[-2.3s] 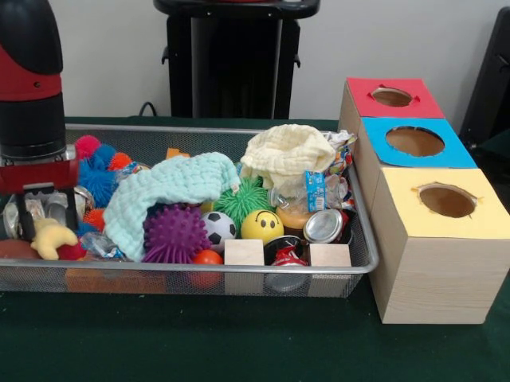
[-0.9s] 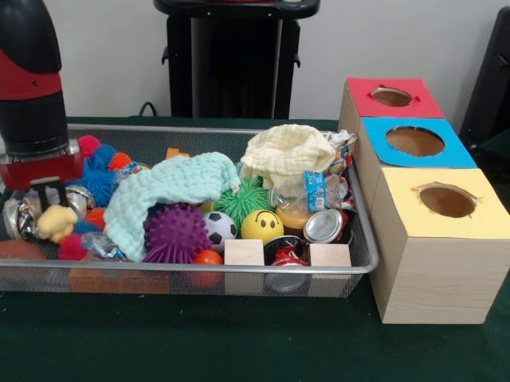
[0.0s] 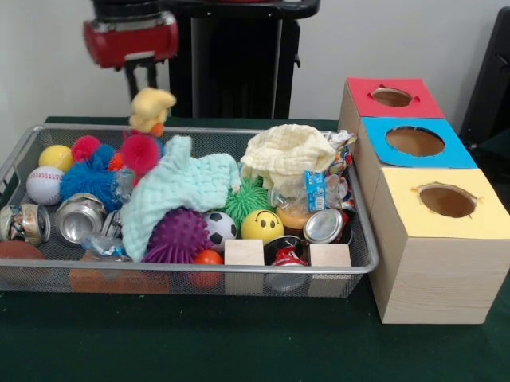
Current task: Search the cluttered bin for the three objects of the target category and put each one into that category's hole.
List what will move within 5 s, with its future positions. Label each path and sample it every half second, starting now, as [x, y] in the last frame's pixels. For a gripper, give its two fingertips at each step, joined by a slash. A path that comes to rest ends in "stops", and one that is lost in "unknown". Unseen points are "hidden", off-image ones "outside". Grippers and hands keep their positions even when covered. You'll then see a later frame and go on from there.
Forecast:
yellow plush duck: [151, 110] [251, 67] [271, 55] [256, 62] [252, 74] [252, 117] [241, 233] [233, 225] stops
multicolored spiky caterpillar toy: [143, 157] [262, 122] [271, 114] [247, 117] [248, 126] [246, 146] [230, 170] stops
mint green cloth: [173, 190] [177, 197] [177, 197] [177, 197] [177, 197] [174, 197] [163, 201] stops
gripper: [148, 115]/[148, 115] [245, 71]/[245, 71] [263, 60]/[263, 60] [247, 66]/[246, 66] [246, 79]/[246, 79] [256, 92]/[235, 96] [256, 96]/[228, 101] [256, 96]/[228, 101] [268, 60]/[239, 62] [279, 92]/[250, 96] [264, 140]/[235, 144]

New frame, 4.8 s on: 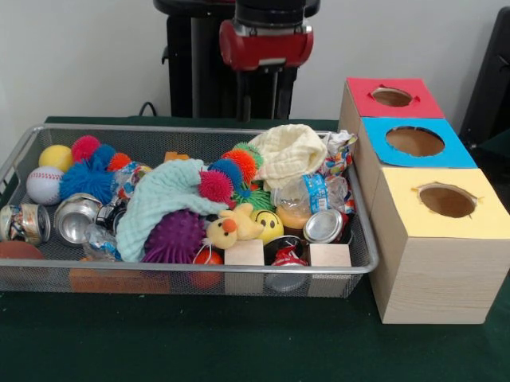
gripper: [275, 118]/[246, 123] [255, 146]/[227, 149] [241, 154]/[211, 156] [234, 181]/[203, 184] [227, 202]/[195, 205] [226, 206]/[194, 209] [230, 210]/[199, 213] [239, 217]/[208, 221] [244, 221]/[214, 225] [248, 224]/[217, 228] [239, 228]/[225, 230]

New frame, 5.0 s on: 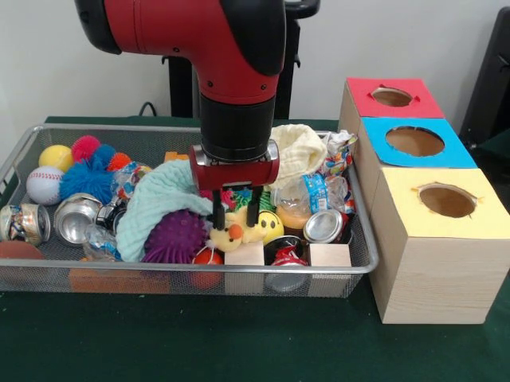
yellow plush duck: [237, 229] [240, 233] [243, 236] [253, 233] [268, 228] [269, 228] [274, 191] [299, 94] [328, 23] [339, 5] [349, 8]
gripper: [239, 228]/[224, 230] [231, 234]/[231, 234] [241, 235]/[222, 238] [250, 241]/[219, 245] [273, 247]/[255, 250] [264, 249]/[264, 249] [265, 228]/[265, 228] [291, 113]/[291, 113] [324, 34]/[324, 34] [334, 18]/[334, 18] [343, 23]/[343, 23]

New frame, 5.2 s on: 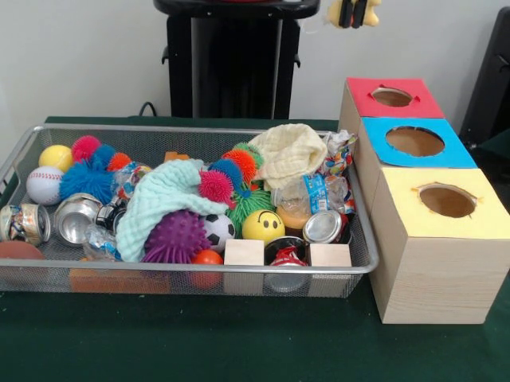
yellow plush duck: [353, 11] [368, 39] [365, 61] [368, 66] [389, 64] [399, 72] [380, 87] [375, 93] [384, 92] [389, 97] [390, 100]
gripper: [352, 33]/[352, 33] [360, 56]/[360, 56] [352, 79]/[352, 79] [356, 80]/[356, 80] [379, 76]/[379, 76] [389, 86]/[389, 86] [365, 103]/[365, 103] [358, 107]/[358, 107] [373, 104]/[373, 104] [376, 109]/[376, 109] [389, 117]/[361, 113]

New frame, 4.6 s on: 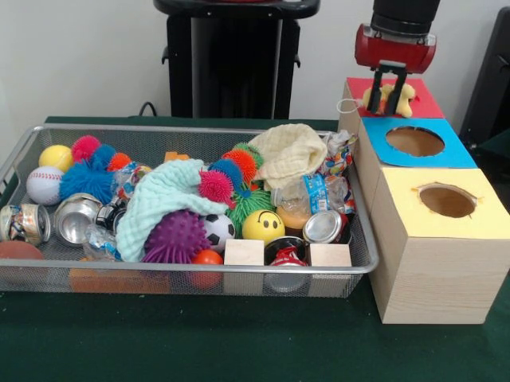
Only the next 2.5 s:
yellow plush duck: [390, 99] [390, 100] [390, 100] [391, 97] [388, 92] [386, 89]
gripper: [383, 115]/[369, 113] [390, 117]/[362, 114] [392, 118]/[365, 115] [395, 115]/[369, 111] [390, 106]/[364, 102] [390, 100]/[364, 97]

